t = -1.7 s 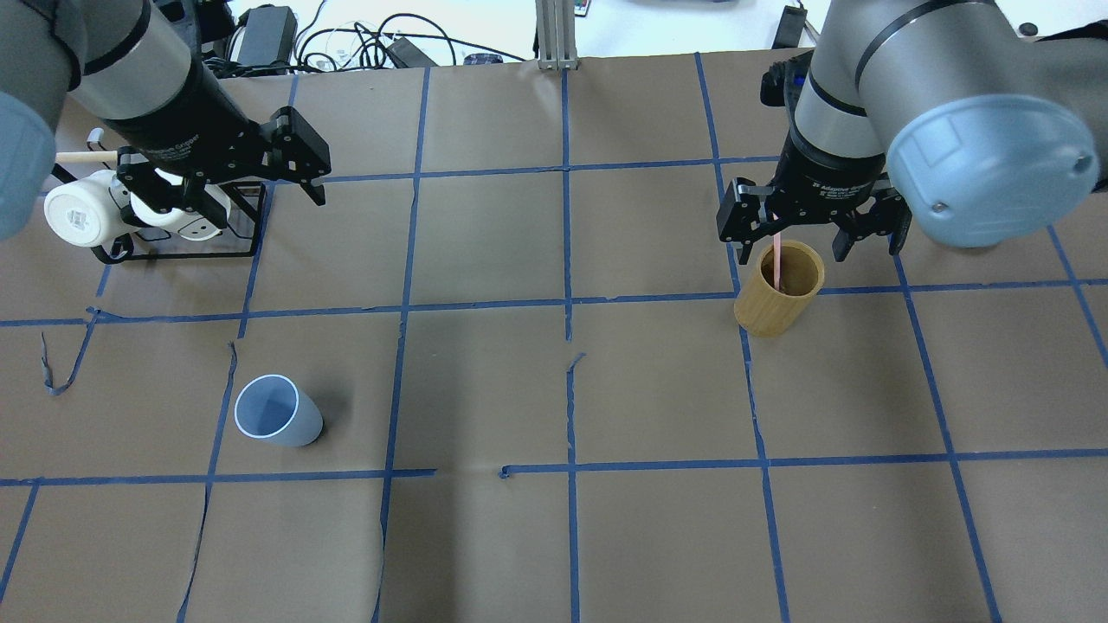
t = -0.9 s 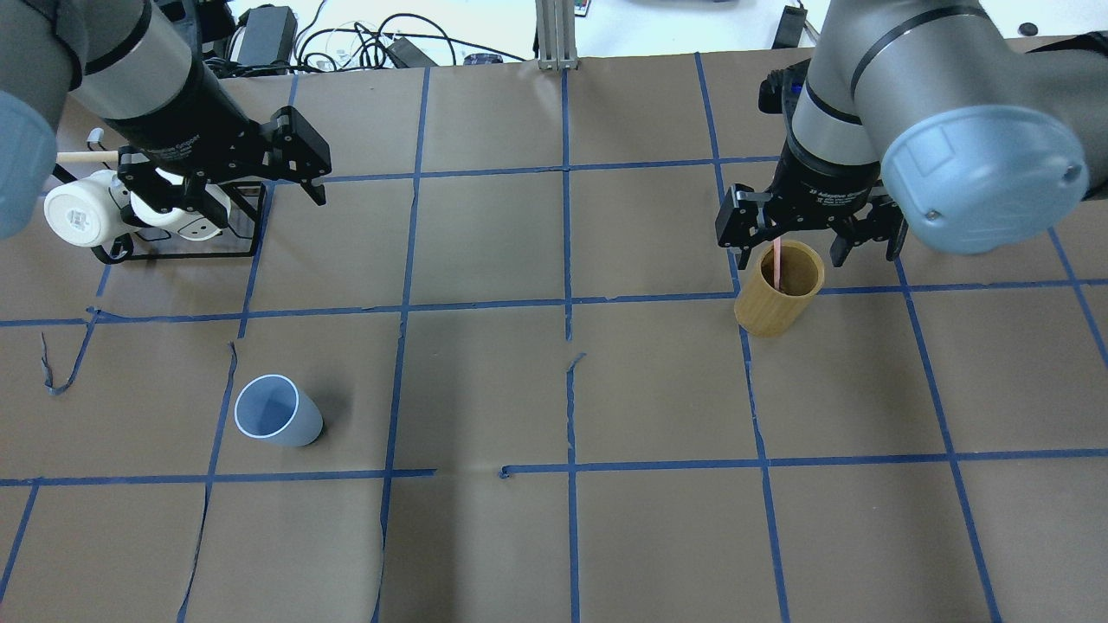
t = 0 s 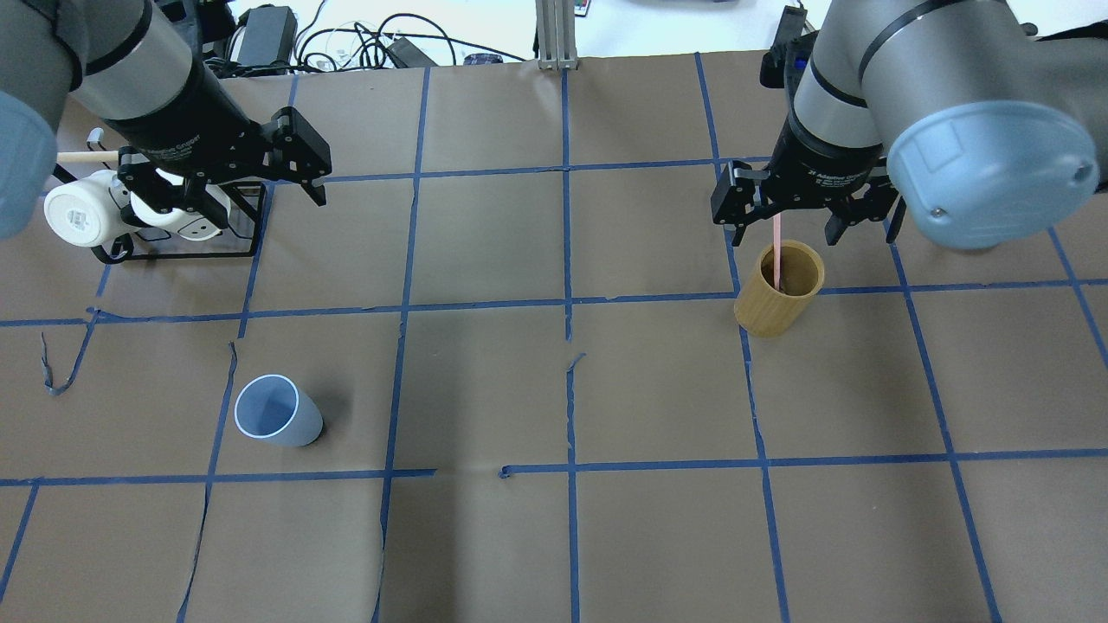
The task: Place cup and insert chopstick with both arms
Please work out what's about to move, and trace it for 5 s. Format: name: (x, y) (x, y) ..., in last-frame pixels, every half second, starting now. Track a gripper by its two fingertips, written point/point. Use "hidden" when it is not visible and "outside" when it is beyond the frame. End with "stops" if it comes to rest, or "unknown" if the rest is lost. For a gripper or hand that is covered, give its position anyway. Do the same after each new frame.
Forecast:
robot's left gripper: (228, 219)/(318, 197) (228, 219)/(318, 197) (227, 219)/(317, 197) (227, 220)/(317, 197) (224, 220)/(315, 201) (213, 216)/(305, 206) (218, 235)/(309, 226) (249, 345)/(329, 341) (267, 412)/(340, 409) (277, 429)/(333, 426) (296, 405)/(300, 405)
robot's right gripper: (738, 237)/(825, 236) (745, 218)/(835, 217) (745, 210)/(837, 209) (746, 208)/(840, 206) (737, 206)/(831, 206) (746, 220)/(843, 218) (750, 227)/(847, 222) (754, 227)/(850, 220) (730, 202)/(814, 195) (725, 194)/(801, 185) (736, 190)/(807, 179)

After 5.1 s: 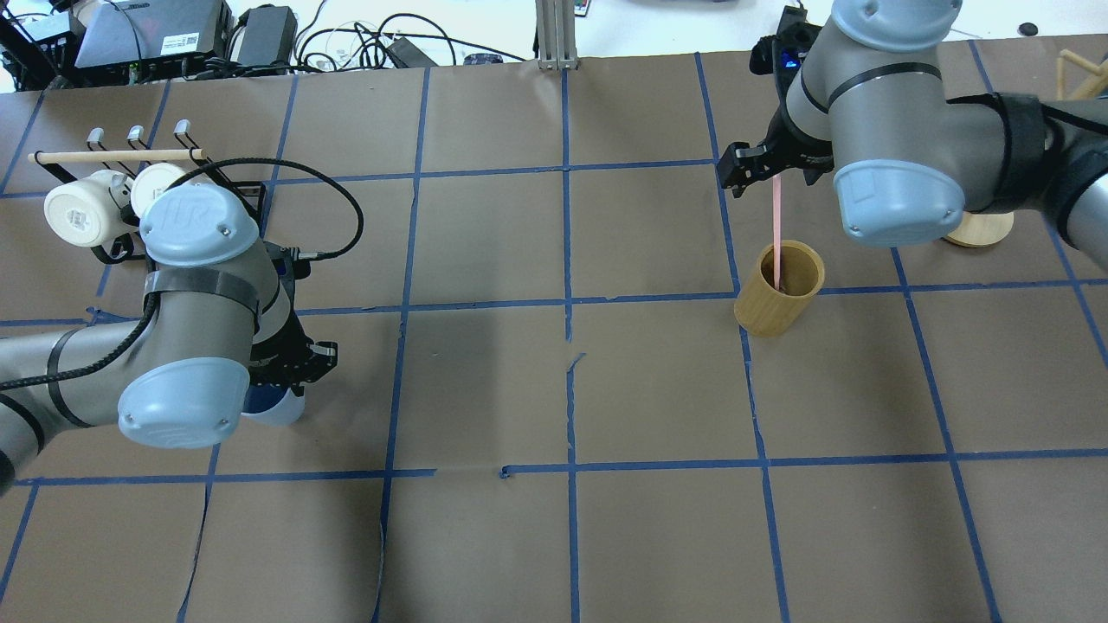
light blue cup: (267, 393) (336, 382) (416, 393) (498, 408) (556, 420) stops
pink chopstick: (777, 244) (777, 244) (777, 244) (777, 244) (777, 244) (776, 244) (781, 240) (792, 225) (765, 185) (632, 199) (562, 265)
robot's left gripper: (294, 391)/(298, 390) (360, 369)/(363, 367) (495, 373)/(498, 370) (560, 387)/(563, 384) (576, 398)/(578, 395) (567, 405)/(592, 373) (518, 349)/(576, 303) (430, 304)/(509, 284) (307, 239)/(396, 233) (251, 223)/(342, 220) (248, 222)/(340, 220)
robot's right gripper: (738, 188)/(808, 177) (745, 192)/(801, 183) (756, 194)/(791, 189) (761, 199)/(786, 195) (767, 195)/(781, 193) (772, 193)/(779, 191) (777, 182)/(784, 181) (792, 154)/(800, 153) (759, 101)/(768, 99) (626, 111)/(634, 109) (520, 204)/(529, 202)

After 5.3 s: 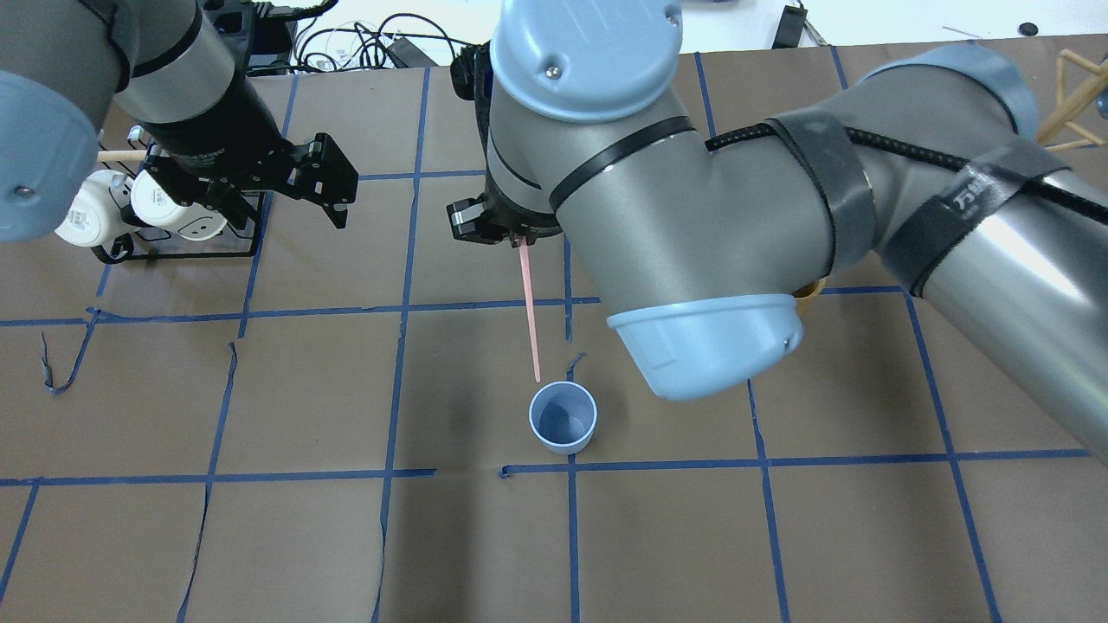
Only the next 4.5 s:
pink chopstick: (528, 308) (548, 347) (551, 366) (544, 379) stops
robot's right gripper: (517, 236)/(526, 234) (535, 275)/(543, 273) (541, 296)/(553, 294) (532, 300)/(564, 294) (540, 301)/(627, 289) (651, 272)/(742, 276) (735, 234)/(828, 244) (785, 218)/(884, 219) stops

